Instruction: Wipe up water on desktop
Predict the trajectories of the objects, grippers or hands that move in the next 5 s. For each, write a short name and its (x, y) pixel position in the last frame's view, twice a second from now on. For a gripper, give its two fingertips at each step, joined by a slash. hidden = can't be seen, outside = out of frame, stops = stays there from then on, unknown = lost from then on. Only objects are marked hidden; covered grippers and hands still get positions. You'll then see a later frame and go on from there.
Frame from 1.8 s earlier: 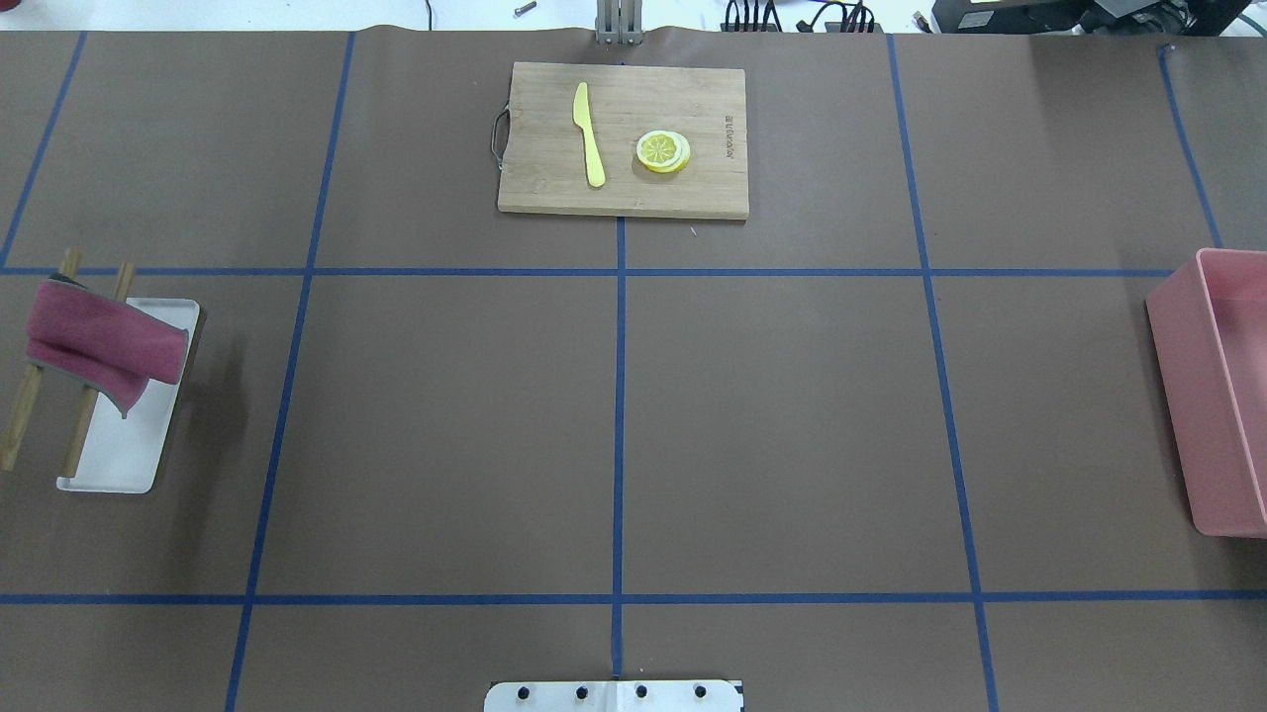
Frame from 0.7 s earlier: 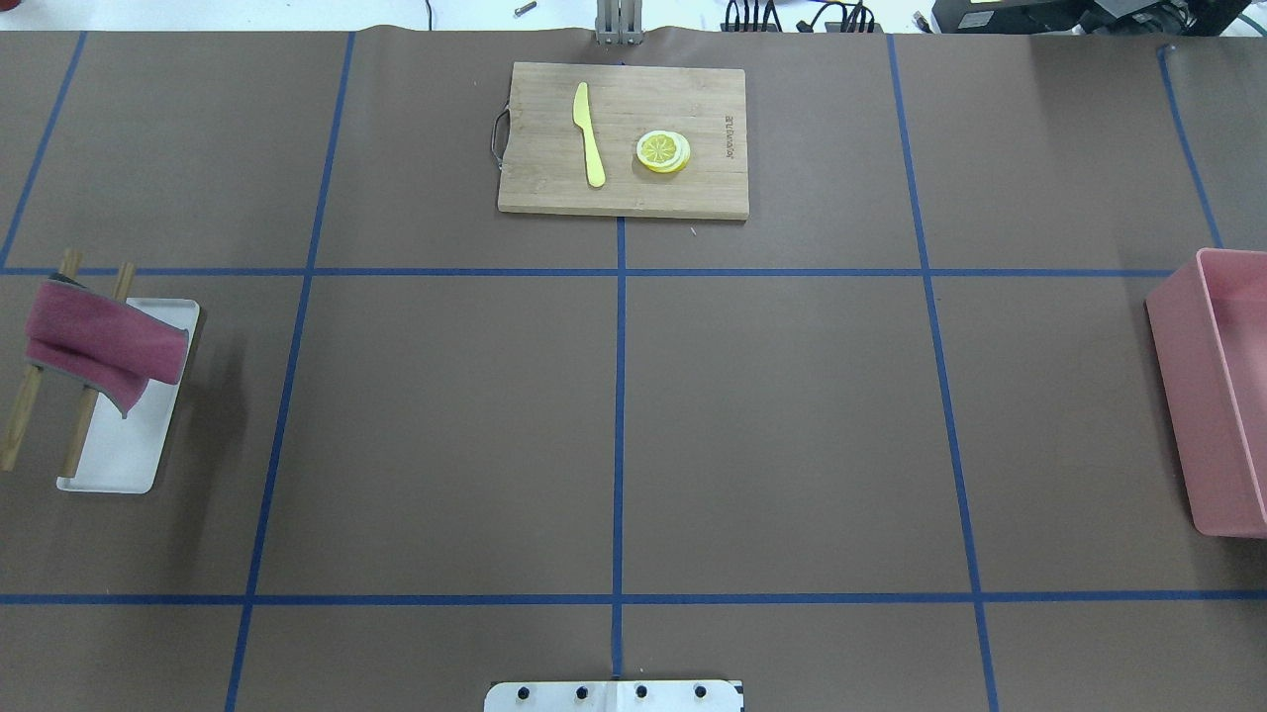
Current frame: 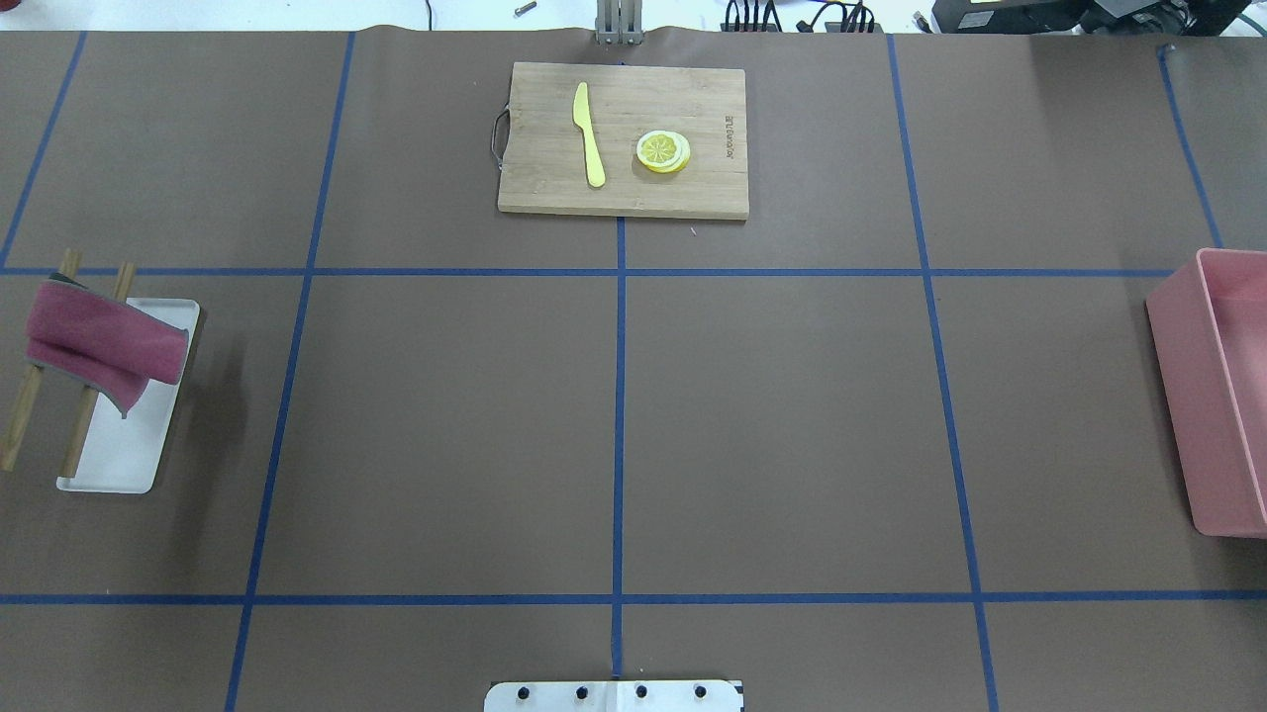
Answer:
pink cloth: (103, 342) (103, 342) (103, 342) (103, 342) (103, 342) (103, 342) (104, 341) (103, 337) (74, 309) (132, 279) (262, 255)
robot's left gripper: outside outside outside outside/(12, 219) (8, 269)/(77, 256) (25, 280)/(84, 269) (39, 283)/(83, 275) (58, 280)/(63, 279) (12, 243)/(17, 242) outside (113, 128)/(117, 125)

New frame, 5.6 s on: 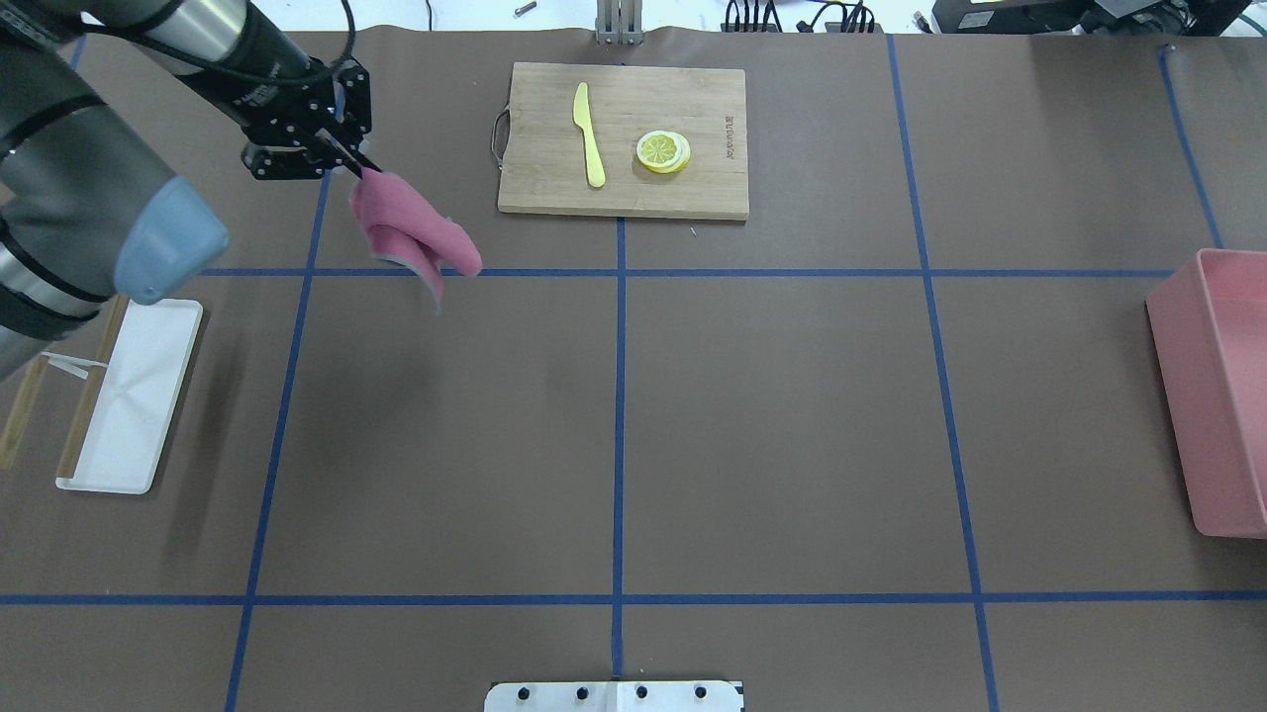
pink cloth: (410, 227) (526, 258) (581, 268) (642, 258) (696, 271) (716, 286) (721, 295) (725, 299) (728, 302) (756, 301) (841, 293)
robot's left gripper: (370, 173)/(374, 169) (491, 209)/(494, 205) (547, 227)/(549, 222) (610, 209)/(613, 204) (671, 225)/(674, 220) (705, 241)/(708, 236) (708, 249)/(710, 245) (708, 250)/(710, 246) (694, 248)/(709, 226) (625, 233)/(674, 156) (483, 187)/(543, 120)
robot's right gripper: outside (1131, 175)/(1186, 156) (924, 198)/(971, 153) (785, 263)/(837, 210) (742, 296)/(794, 241) (725, 313)/(774, 261) (731, 304)/(755, 278) (737, 294)/(746, 287) (743, 293)/(745, 291) (766, 293)/(768, 291) (863, 274)/(866, 272)

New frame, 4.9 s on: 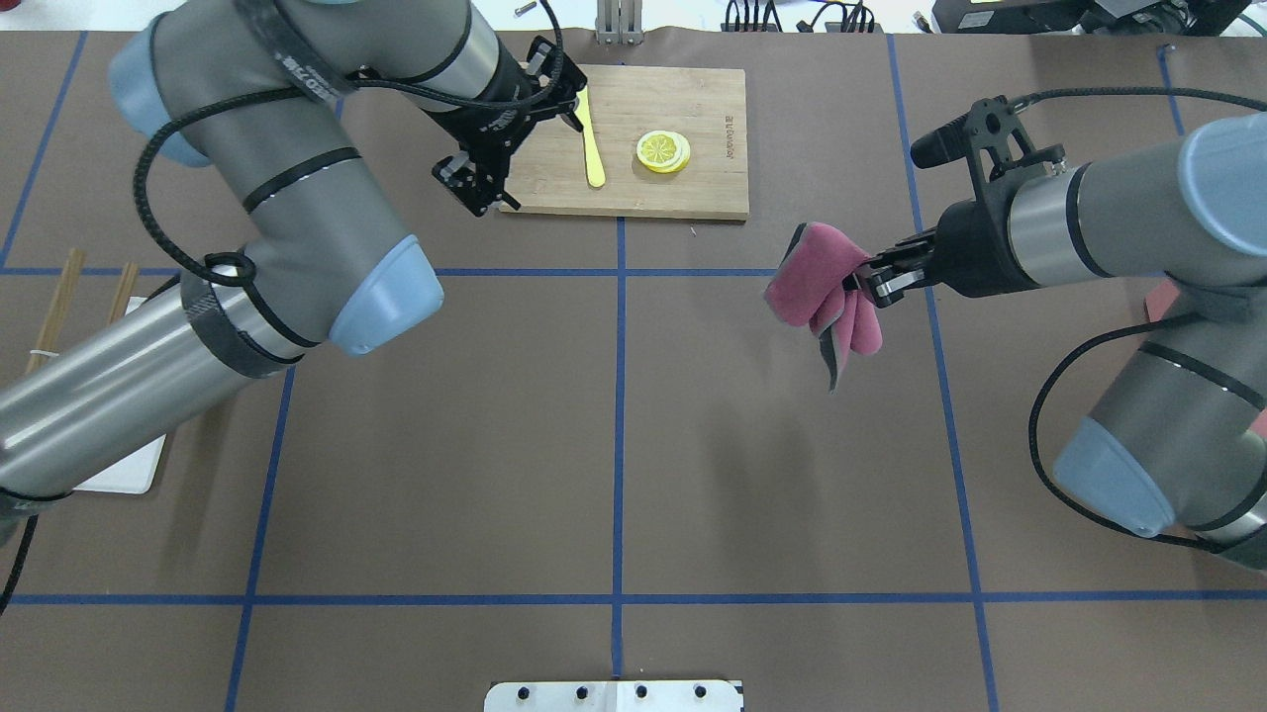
pink cloth: (822, 293) (907, 300) (967, 331) (961, 364) (925, 388) (879, 419) (831, 455) (823, 456) (843, 421) (898, 354) (899, 374)
robot's left gripper: (514, 196)/(571, 126) (377, 149)/(452, 93) (195, 153)/(289, 123) (94, 145)/(193, 118) (33, 142)/(137, 124) (7, 150)/(111, 134) outside/(101, 137) outside/(85, 151) outside/(20, 171) outside outside
robot's right gripper: (843, 277)/(845, 275) (921, 281)/(923, 280) (986, 310)/(989, 308) (967, 347)/(969, 345) (921, 369)/(923, 367) (854, 409)/(856, 407) (803, 463)/(805, 461) (790, 480)/(792, 478) (842, 397)/(845, 395) (916, 326)/(918, 324) (903, 345)/(905, 344)

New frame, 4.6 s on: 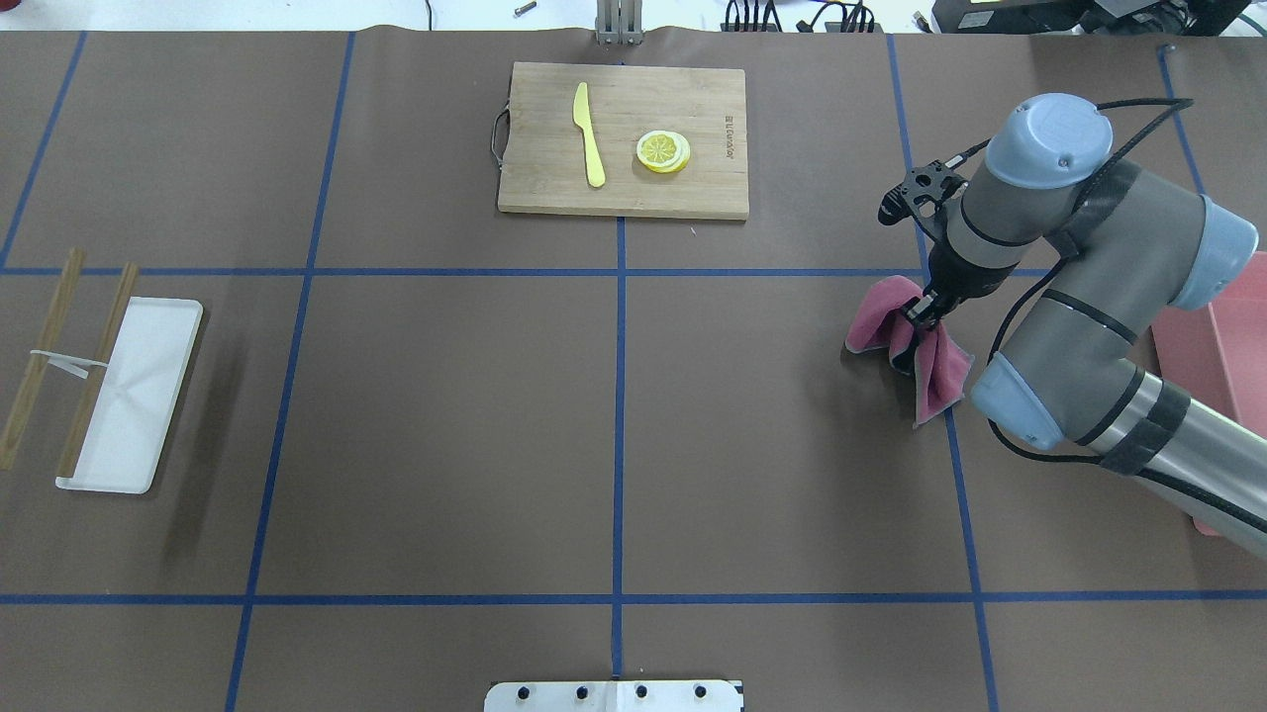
pink cloth: (909, 342) (896, 384) (888, 428) (881, 473) (897, 459) (928, 380) (960, 278) (1075, 205) hidden hidden (1263, 350)
robot's right gripper: (923, 323)/(925, 321) (894, 361)/(896, 359) (859, 468)/(862, 466) (863, 504)/(865, 503) (905, 432)/(908, 430) (947, 356)/(949, 355) (971, 260)/(973, 259) (1092, 163)/(1095, 162) outside outside outside

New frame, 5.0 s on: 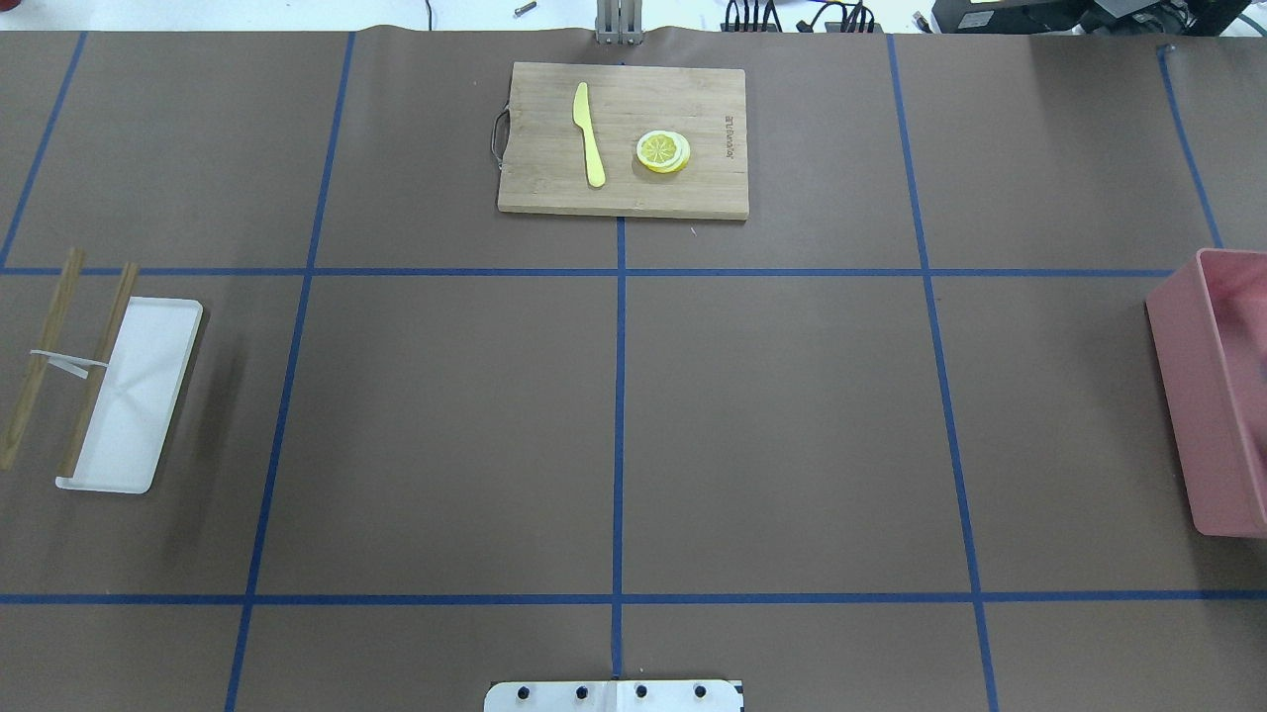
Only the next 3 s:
pink cloth: (1263, 350) (1260, 374) (1258, 397) stops

